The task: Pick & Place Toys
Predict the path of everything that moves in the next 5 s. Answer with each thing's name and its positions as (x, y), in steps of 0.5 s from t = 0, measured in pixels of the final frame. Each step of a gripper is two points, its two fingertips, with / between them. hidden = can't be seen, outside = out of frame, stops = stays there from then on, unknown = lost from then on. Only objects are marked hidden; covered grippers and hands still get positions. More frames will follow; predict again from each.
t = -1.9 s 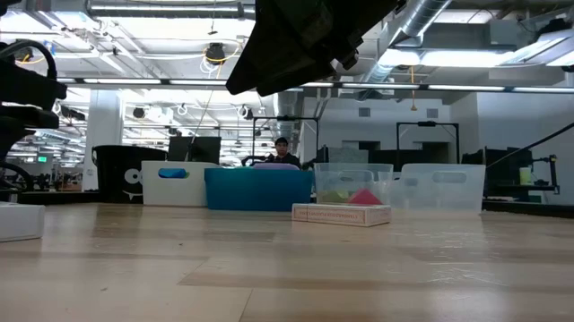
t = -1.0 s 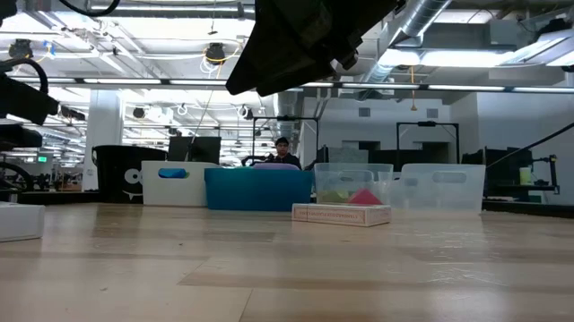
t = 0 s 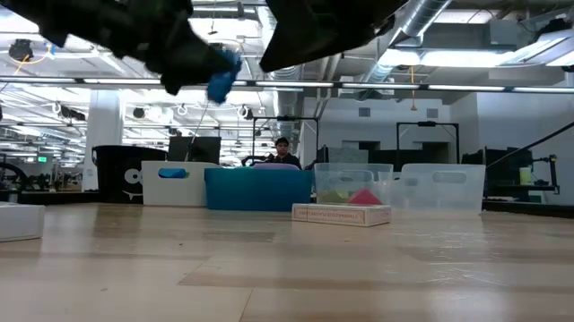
robot's left gripper: (229, 80)/(229, 71) outside outside outside outside outside outside outside outside outside outside
robot's right gripper: (264, 69)/(293, 63) (290, 39)/(319, 22) (261, 22)/(289, 8) outside outside outside outside outside outside outside outside

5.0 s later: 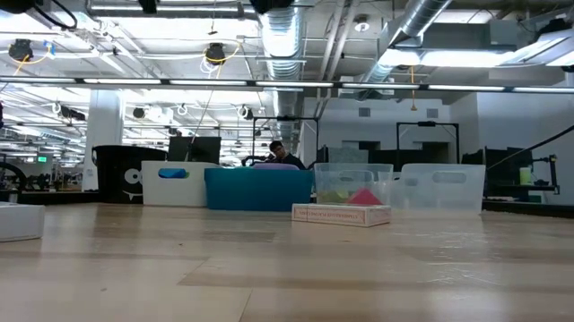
blue toy: hidden hidden hidden (330, 147) (346, 172) (352, 192) stops
robot's left gripper: outside outside outside outside outside outside outside (212, 3)/outside (220, 23)/outside (226, 43)/(214, 6) (227, 46)/(215, 9)
robot's right gripper: outside (302, 70)/(309, 63) (302, 104)/(308, 99) (322, 143)/(328, 141) (340, 163)/(350, 160) (323, 151)/(339, 142) (346, 98)/(369, 94) (366, 127)/(390, 127) (338, 158)/(356, 162) (360, 200)/(377, 200) (357, 204)/(374, 206)

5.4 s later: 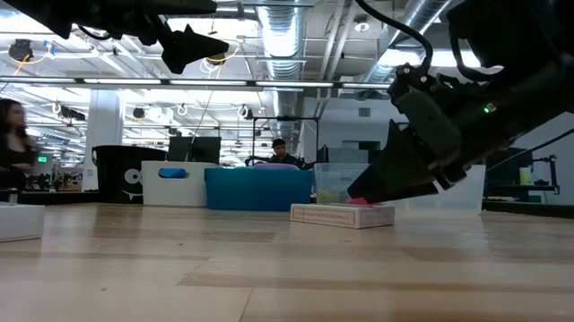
red and white playing card box: (343, 216) (343, 216) (343, 216) (343, 216) (340, 216) (309, 213) (335, 210) (336, 209) (336, 209) (332, 204) (327, 196)
robot's left gripper: (227, 46)/(215, 9) (227, 46)/(215, 9) (227, 46)/(215, 9) (227, 46)/(215, 9) (227, 46)/(215, 9) (226, 48)/(215, 12) (225, 53)/(213, 17) (225, 54)/(213, 18) (223, 58)/(212, 23) stops
robot's right gripper: (350, 194)/(365, 200) (341, 179)/(357, 190) (343, 186)/(359, 198) (341, 184)/(362, 201) (345, 183)/(369, 203) (310, 225)/(343, 218) (313, 237)/(353, 227) (309, 218)/(348, 206) (309, 190)/(354, 187) (318, 213)/(363, 212) (322, 215)/(358, 215)

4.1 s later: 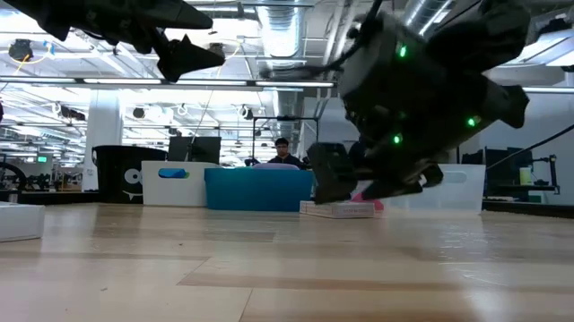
red and white playing card box: (336, 209) (331, 202) (326, 195) (321, 188) (376, 146) (424, 116) (445, 135) (444, 193) (455, 206) stops
robot's left gripper: (223, 59)/(211, 25) (222, 60)/(211, 24) (222, 60)/(211, 24) (222, 61)/(211, 25) (222, 62)/(211, 26) (222, 62)/(211, 26) (222, 62)/(211, 26) (221, 63)/(211, 25) (221, 63)/(211, 25) (221, 63)/(210, 26) (173, 61)/(130, 8)
robot's right gripper: (314, 197)/(360, 195) (317, 213)/(363, 213) (322, 215)/(357, 215) (311, 192)/(345, 192) (344, 112)/(378, 112) (400, 123)/(436, 114) (421, 143)/(457, 131) (414, 154)/(454, 140) (390, 136)/(431, 125) (282, 63)/(319, 81) outside/(233, 69)

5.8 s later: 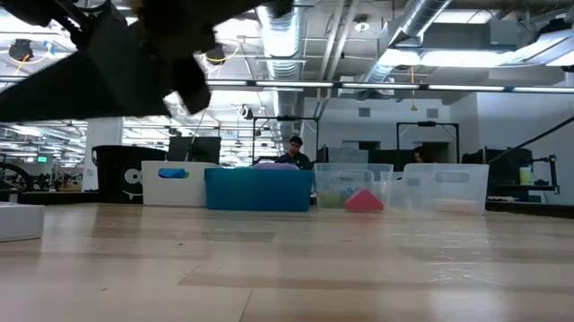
robot's left gripper: (141, 38)/outside (138, 44)/outside (110, 35)/outside (10, 26)/outside outside outside outside outside outside outside (80, 101)/(22, 71)
robot's right gripper: outside/(3, 110) outside outside/(9, 143) (191, 66)/(248, 55) (246, 102)/(290, 81) (245, 102)/(290, 81) (245, 102)/(290, 81) (244, 102)/(289, 81) (242, 101)/(288, 81) (241, 101)/(287, 81) (235, 70)/(287, 54)

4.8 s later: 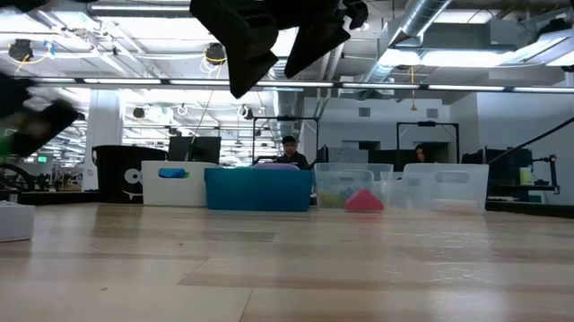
green block: (4, 148) (161, 57) (179, 76) (179, 114) (179, 152) (178, 174) stops
flat white box: (14, 222) (14, 222) (14, 222) (14, 222) (14, 222) (14, 222) (14, 222) (14, 222) (21, 223) (29, 224) (39, 226)
robot's left gripper: outside (163, 71)/(157, 65) (173, 75)/(181, 77) (182, 125)/(192, 129) (190, 125)/(204, 129) (201, 75)/(202, 59) (122, 59)/(101, 16) (27, 105)/(27, 104) (20, 134)/(20, 134) outside outside
robot's right gripper: (237, 94)/(287, 77) (240, 58)/(290, 40) (220, 74)/(267, 53) (213, 76)/(259, 55) (215, 90)/(259, 67) (118, 28)/(196, 41) outside outside outside stops

